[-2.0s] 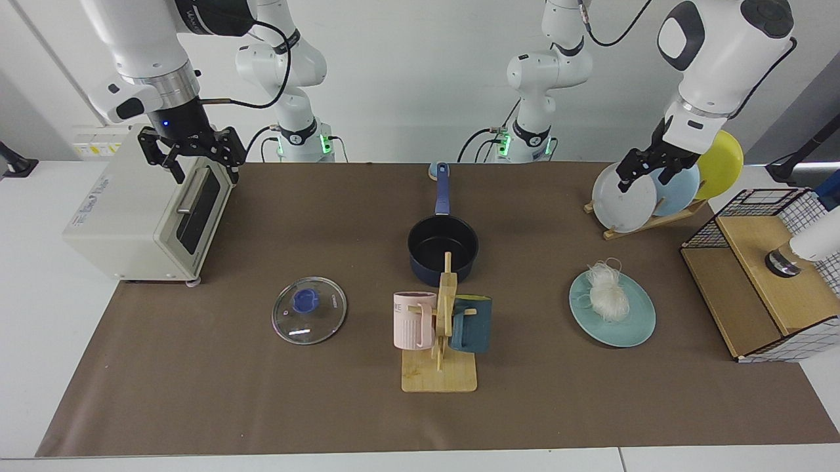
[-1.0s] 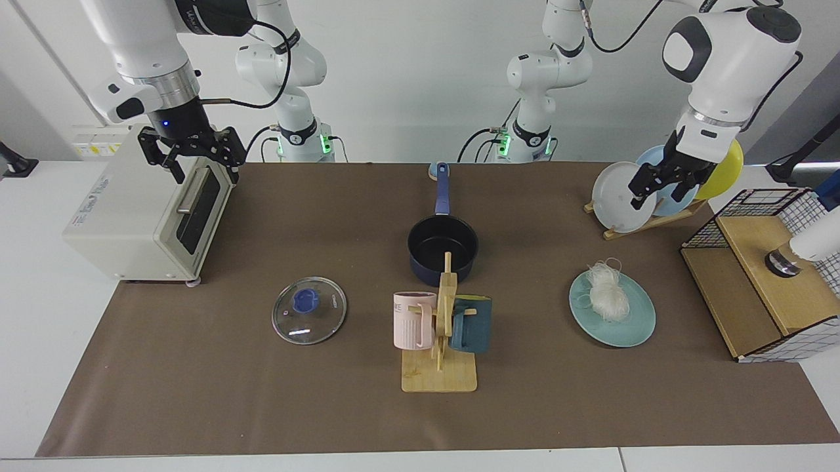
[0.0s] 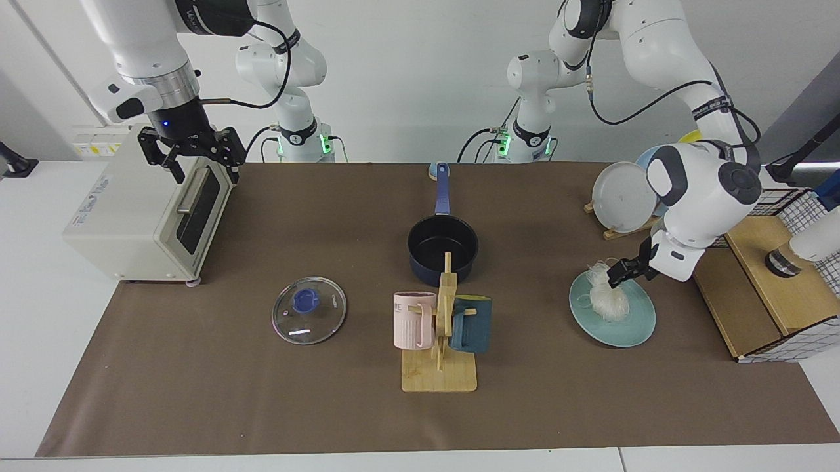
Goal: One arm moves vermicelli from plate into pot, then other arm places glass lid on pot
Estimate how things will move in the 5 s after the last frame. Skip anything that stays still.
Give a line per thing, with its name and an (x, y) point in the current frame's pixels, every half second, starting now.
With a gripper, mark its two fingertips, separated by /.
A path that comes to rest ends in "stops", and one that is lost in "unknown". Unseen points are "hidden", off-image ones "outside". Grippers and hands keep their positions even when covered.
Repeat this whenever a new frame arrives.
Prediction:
white vermicelli bundle: (608, 294) (608, 294) (608, 294) (610, 295) (612, 287) (593, 239) (531, 226) (469, 231) (450, 236) (441, 244) (444, 248)
robot's left gripper: (612, 286)/(645, 278) (593, 297)/(626, 291) (590, 305)/(622, 301) (597, 306)/(613, 304) (617, 291)/(633, 288) (574, 242)/(591, 239) (476, 226)/(493, 224) (449, 229)/(465, 227) (433, 240)/(449, 239) (429, 246)/(444, 244) (431, 249)/(445, 248)
robot's right gripper: (186, 182)/(236, 182) (186, 182)/(236, 182) (186, 182)/(236, 182) (185, 182)/(235, 183) (204, 211)/(253, 212) (237, 262)/(282, 263) (274, 289)/(315, 292) (289, 302)/(327, 306) (293, 302)/(330, 306) (300, 304)/(324, 306) (304, 305)/(322, 306)

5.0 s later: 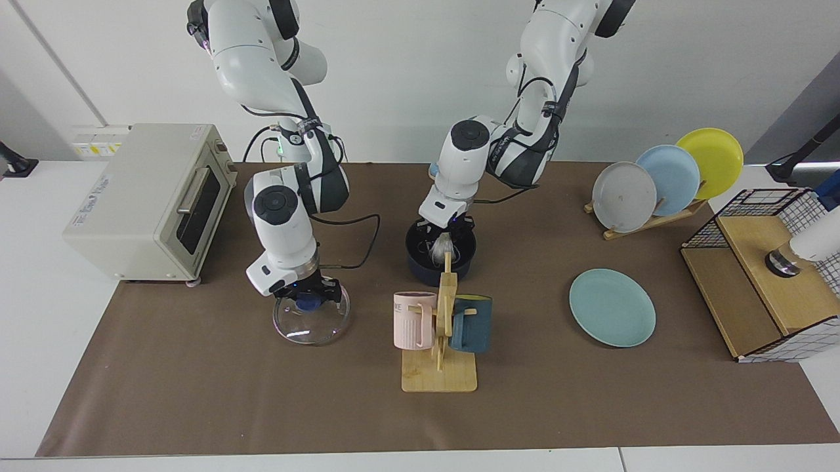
glass lid with blue knob: (311, 311) (304, 297) (315, 267) (353, 237) (396, 221) (412, 219) (437, 234) (442, 241) stops
robot's left gripper: (431, 249)/(445, 248) (434, 255)/(452, 253) (443, 256)/(478, 250) (492, 231)/(532, 224) (603, 191)/(647, 184) (632, 188)/(674, 184) (625, 187)/(667, 184) stops
robot's right gripper: (304, 305)/(322, 306) (291, 286)/(311, 287) (290, 247)/(310, 248) (341, 230)/(359, 231) (390, 214)/(407, 217) (424, 222)/(441, 226) (434, 231)/(450, 235) (435, 235)/(451, 239) stops

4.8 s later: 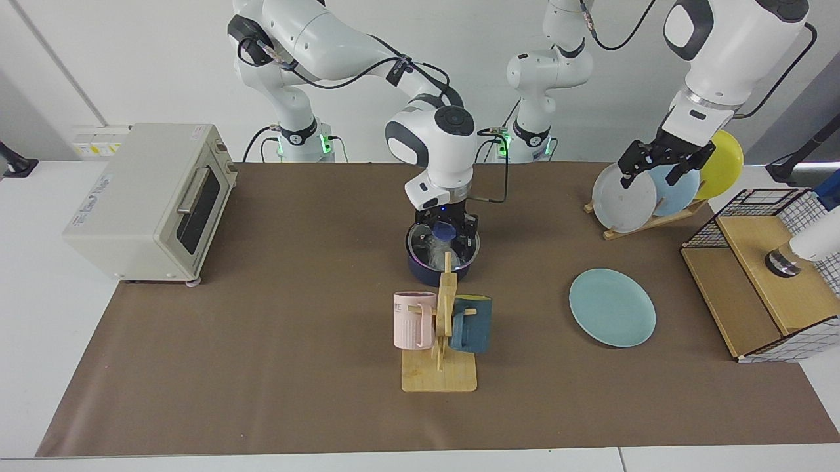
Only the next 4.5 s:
robot's right gripper: (437, 238)/(453, 242) (434, 237)/(450, 242) (433, 237)/(448, 242) (421, 232)/(453, 243) (421, 209)/(458, 221) (344, 212)/(388, 218) (212, 203)/(260, 205) (178, 166)/(227, 168) (177, 156)/(224, 158) unknown

